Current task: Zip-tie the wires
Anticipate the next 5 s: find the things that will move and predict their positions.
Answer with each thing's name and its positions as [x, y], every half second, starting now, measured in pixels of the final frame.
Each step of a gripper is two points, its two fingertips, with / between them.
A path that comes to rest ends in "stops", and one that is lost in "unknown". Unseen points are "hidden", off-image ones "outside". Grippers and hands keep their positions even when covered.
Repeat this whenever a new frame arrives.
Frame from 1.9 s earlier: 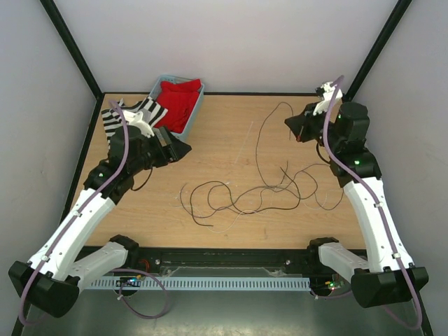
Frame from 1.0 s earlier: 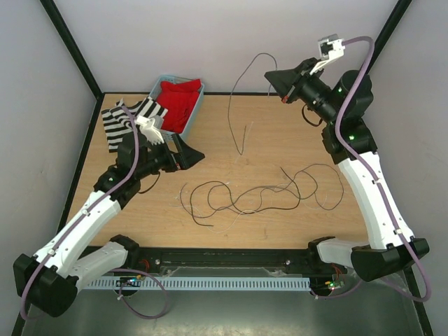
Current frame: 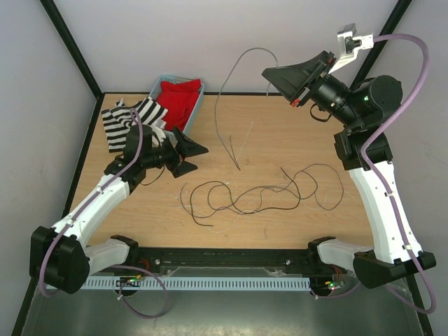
grey wire: [235, 104] [242, 106] [235, 106] [241, 107] [242, 109] [243, 114] [245, 142] [244, 171] [245, 185] [245, 191] [247, 191]
robot's left gripper: [197, 166]/[206, 150] [217, 175]/[227, 159] [228, 170]/[238, 156] [241, 161]/[249, 150] [251, 160]/[255, 156] [229, 157]/[229, 157] [196, 160]/[196, 160] [178, 181]/[178, 181] [185, 190]/[185, 190] [191, 193]/[191, 193] [193, 195]/[193, 195]
robot's right gripper: [266, 69]/[266, 69] [264, 72]/[264, 72] [263, 76]/[263, 76] [268, 79]/[268, 79] [269, 78]/[269, 78] [279, 86]/[279, 86] [304, 127]/[304, 127] [322, 161]/[322, 161] [321, 174]/[321, 174] [324, 180]/[324, 180] [313, 178]/[325, 177]

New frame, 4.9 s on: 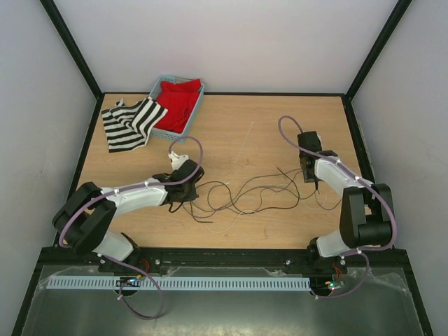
robot's left gripper: [192, 196]/[193, 196] [191, 192]/[195, 192] [182, 185]/[198, 183] [208, 149]/[227, 150] [215, 155]/[231, 157] [190, 146]/[210, 145] [179, 157]/[199, 155] [177, 161]/[197, 159] [176, 161]/[196, 159] [176, 162]/[192, 161] [172, 158]/[187, 155]
robot's right gripper: [315, 180]/[324, 179] [309, 162]/[332, 160] [303, 163]/[327, 160] [292, 153]/[316, 153] [283, 144]/[301, 147] [249, 121]/[267, 123] [244, 124]/[258, 126] [243, 124]/[257, 125] [244, 126]/[255, 127] [248, 127]/[248, 127] [242, 121]/[242, 121]

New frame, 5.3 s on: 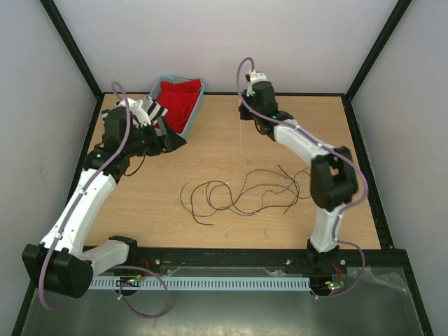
white zip tie: [241, 137] [241, 148] [241, 158] [238, 155] [236, 153] [236, 153] [236, 152] [232, 148] [225, 142] [214, 150] [210, 156]
robot's left gripper: [170, 144]/[185, 141] [180, 130]/[191, 127] [181, 137]/[193, 134] [180, 144]/[193, 145] [181, 144]/[193, 145] [181, 146]/[194, 147] [182, 147]/[194, 148] [183, 144]/[194, 147] [192, 137]/[196, 141] [212, 130]/[211, 136] [227, 150]/[226, 152]
robot's right gripper: [240, 109]/[240, 109] [247, 117]/[247, 117] [247, 132]/[254, 129] [253, 161]/[262, 159] [253, 166]/[262, 164] [254, 169]/[260, 167] [256, 168]/[257, 168] [254, 160]/[254, 160] [252, 151]/[252, 150] [243, 165]/[244, 164] [238, 171]/[239, 170]

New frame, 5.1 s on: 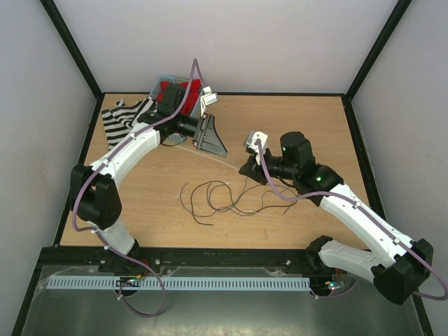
white zip tie: [209, 158] [209, 157] [206, 159] [199, 160] [197, 161] [197, 163] [197, 166] [204, 174] [216, 185] [218, 197] [217, 183]
robot's left gripper: [228, 153]/[227, 155] [231, 169]/[231, 169] [230, 168]/[230, 168] [222, 158]/[222, 158] [225, 156]/[225, 157] [225, 157]/[225, 158] [228, 160]/[228, 160] [226, 158]/[230, 163] [211, 150]/[215, 158] [216, 151]/[219, 158] [217, 171]/[220, 179]
robot's right gripper: [239, 171]/[240, 170] [241, 169]/[242, 168] [241, 170]/[247, 161] [235, 159]/[252, 150] [233, 147]/[240, 150] [230, 143]/[233, 145] [224, 146]/[226, 147] [228, 145]/[228, 145] [221, 162]/[221, 162] [220, 180]/[220, 180] [221, 160]/[221, 160]

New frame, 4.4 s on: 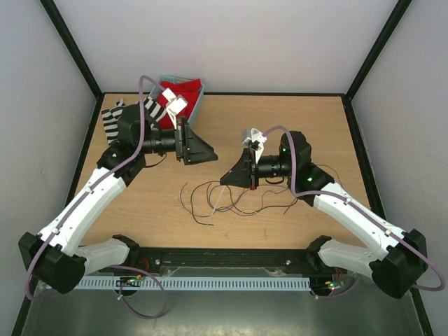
white zip tie: [218, 200] [217, 186] [217, 174] [218, 176] [219, 178] [217, 170] [216, 164] [218, 161] [221, 159] [225, 164] [222, 171]
robot's left gripper: [214, 150]/[218, 156] [216, 167]/[219, 174] [222, 174]/[224, 181] [215, 166]/[218, 175] [216, 165]/[219, 176] [223, 173]/[225, 178] [223, 172]/[223, 172] [226, 167]/[226, 167] [225, 165]/[229, 172] [207, 146]/[214, 158] [221, 144]/[224, 151]
robot's right gripper: [220, 180]/[220, 180] [221, 161]/[221, 161] [219, 157]/[219, 157] [222, 159]/[222, 159] [221, 161]/[221, 161] [218, 154]/[218, 154] [217, 155]/[221, 147] [216, 155]/[219, 149] [219, 149]/[219, 149] [222, 158]/[222, 158] [217, 163]/[217, 163]

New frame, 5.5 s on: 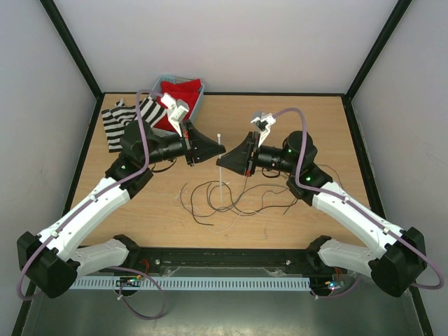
grey wire: [249, 190] [249, 190] [249, 190] [249, 190] [249, 190] [249, 191] [249, 192] [249, 193] [248, 195] [246, 196] [242, 197]
white zip tie: [221, 168] [186, 137] [167, 143] [168, 147] [169, 151] stops
black wire: [238, 197] [238, 197] [238, 197] [238, 197] [238, 197] [238, 198] [238, 198] [237, 199] [237, 200] [235, 201] [229, 202]
robot's left gripper: [224, 146]/[224, 147] [185, 115]/[185, 115] [161, 120]/[162, 120] [163, 125]/[164, 125] [165, 127]/[165, 127] stops
robot's right gripper: [216, 161]/[217, 160] [226, 183]/[237, 168] [227, 206]/[238, 188] [224, 209]/[235, 192] [222, 211]/[234, 195] [223, 217]/[234, 201] [223, 223]/[232, 206] [221, 231]/[228, 212] [221, 238]/[229, 217] [220, 231]/[226, 217] [217, 223]/[218, 220]

